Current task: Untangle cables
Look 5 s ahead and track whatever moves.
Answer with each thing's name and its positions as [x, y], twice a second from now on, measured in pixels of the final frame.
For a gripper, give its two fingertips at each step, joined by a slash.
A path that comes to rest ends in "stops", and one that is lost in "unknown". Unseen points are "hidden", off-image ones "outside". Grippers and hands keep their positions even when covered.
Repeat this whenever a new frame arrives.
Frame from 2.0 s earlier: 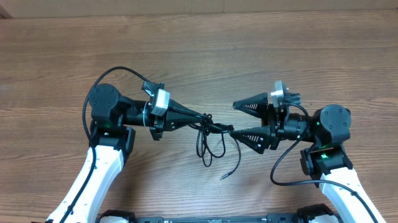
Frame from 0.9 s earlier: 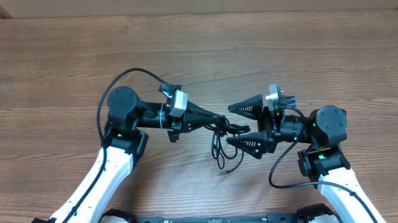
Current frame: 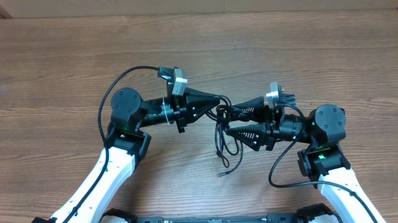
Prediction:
tangled black cables: [227, 128] [228, 128] [229, 126] [238, 120] [240, 138] [234, 149] [230, 157] [229, 159] [228, 159] [226, 157] [223, 152]
robot's left gripper: [219, 100]/[219, 100] [224, 103]/[224, 104] [222, 94]/[227, 117] [204, 85]/[209, 114] [208, 105]/[203, 139] [212, 114]/[206, 143] [223, 126]/[215, 153] [225, 134]/[219, 152] [223, 144]/[223, 144] [223, 143]/[223, 143] [220, 112]/[220, 112]
robot's right gripper: [228, 130]/[230, 109] [228, 121]/[231, 106] [229, 113]/[230, 111] [254, 101]/[254, 100] [250, 122]/[250, 120] [240, 135]/[239, 134] [235, 141]/[235, 140] [235, 144]/[235, 143] [234, 144]/[234, 143] [234, 143]/[234, 142] [233, 139]/[233, 138]

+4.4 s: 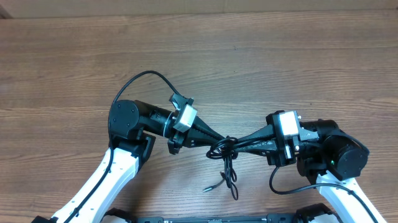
tangled black cables: [226, 159] [223, 153] [221, 147] [218, 141] [223, 149] [223, 152] [222, 154] [221, 155] [222, 156] [224, 155] [222, 149]
robot's left gripper: [223, 144]/[223, 144] [222, 118]/[222, 118] [213, 103]/[213, 103] [210, 99]/[214, 98] [218, 101]/[219, 124] [220, 120]/[214, 146] [220, 121]/[214, 146] [221, 114]/[215, 145] [233, 135]/[223, 162] [230, 145]/[226, 155] [231, 140]/[231, 141]
robot's right gripper: [234, 143]/[234, 142] [233, 139]/[233, 138] [233, 138]/[233, 137] [233, 138]/[233, 138] [233, 139]/[233, 139] [235, 132]/[234, 132] [235, 131]/[235, 131] [230, 138]/[230, 137] [230, 138]/[230, 138] [229, 135]/[229, 135] [230, 131]/[230, 131]

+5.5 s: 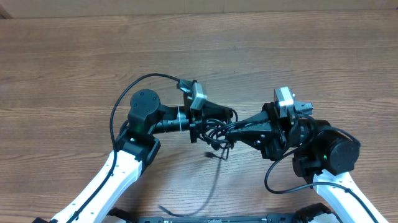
tangled black cables: [216, 139] [214, 128] [210, 120] [208, 118] [205, 120] [199, 123] [197, 133] [209, 140] [218, 142] [218, 138] [216, 135]
robot's left gripper: [231, 112]/[231, 112] [220, 96]/[220, 96] [211, 96]/[211, 95] [207, 93]/[207, 92] [196, 110]/[199, 83] [180, 117]/[182, 89] [158, 120]/[157, 91] [152, 121]/[149, 92] [155, 94]/[165, 77] [179, 76]/[189, 84] [188, 86]/[193, 102]
robot's right gripper: [229, 128]/[229, 128] [229, 126]/[229, 126] [229, 125]/[229, 125] [228, 124]/[228, 124] [228, 128]/[228, 128] [228, 129]/[228, 129] [228, 129]/[228, 129] [228, 130]/[228, 130] [227, 129]/[227, 129] [225, 124]/[225, 124] [219, 116]/[219, 116]

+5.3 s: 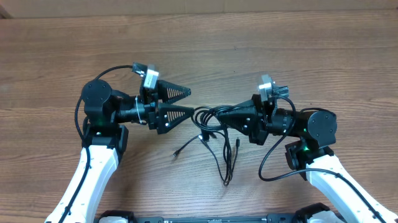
tangled black cables: [214, 133] [215, 129] [216, 127] [215, 125] [214, 122] [213, 119] [213, 119] [213, 119] [213, 120] [203, 112] [202, 120]
robot's left gripper: [190, 93]/[193, 112] [193, 100]/[194, 113] [205, 106]/[206, 114] [205, 108]/[205, 108] [205, 102]/[205, 102] [204, 99]/[204, 99] [204, 99]/[204, 99] [204, 99]/[204, 99] [204, 102]/[204, 102] [187, 93]/[187, 93] [190, 102]/[190, 102]
robot's right gripper: [219, 113]/[219, 113] [220, 108]/[220, 108] [219, 107]/[219, 107] [219, 106]/[219, 106] [220, 99]/[220, 99] [222, 95]/[222, 95] [222, 95]/[223, 94] [222, 96]/[226, 96] [222, 95]/[229, 94] [218, 101]/[229, 99] [216, 107]/[229, 91]

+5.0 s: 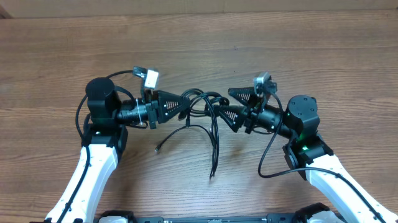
tangled black cables: [202, 120] [203, 124] [208, 126] [213, 130] [211, 131] [210, 130] [205, 127] [202, 126] [204, 128] [213, 133] [215, 137]
robot's left gripper: [190, 102]/[190, 102] [190, 108]/[190, 108] [199, 113]/[199, 113] [203, 114]/[203, 114] [203, 113]/[203, 114] [199, 108]/[199, 108] [189, 111]/[190, 111] [180, 107]/[180, 107] [181, 107]/[181, 107] [201, 117]/[201, 117] [202, 122]/[202, 122]
robot's right gripper: [216, 107]/[229, 91] [213, 122]/[220, 95] [213, 128]/[218, 101] [214, 125]/[217, 106] [217, 115]/[217, 113] [217, 112]/[217, 112] [215, 114]/[215, 114] [213, 129]/[218, 102] [212, 133]/[218, 98] stops

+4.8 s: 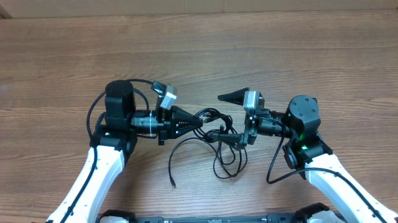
robot's right gripper: [212, 133]/[218, 98] [212, 130]/[220, 97] [213, 128]/[220, 97] [217, 112]/[217, 112] [217, 109]/[217, 109] [219, 105]/[219, 105] [224, 100]/[224, 100] [224, 104]/[225, 104] [220, 110]/[230, 101] [215, 119]/[230, 100] [213, 130]/[222, 108]

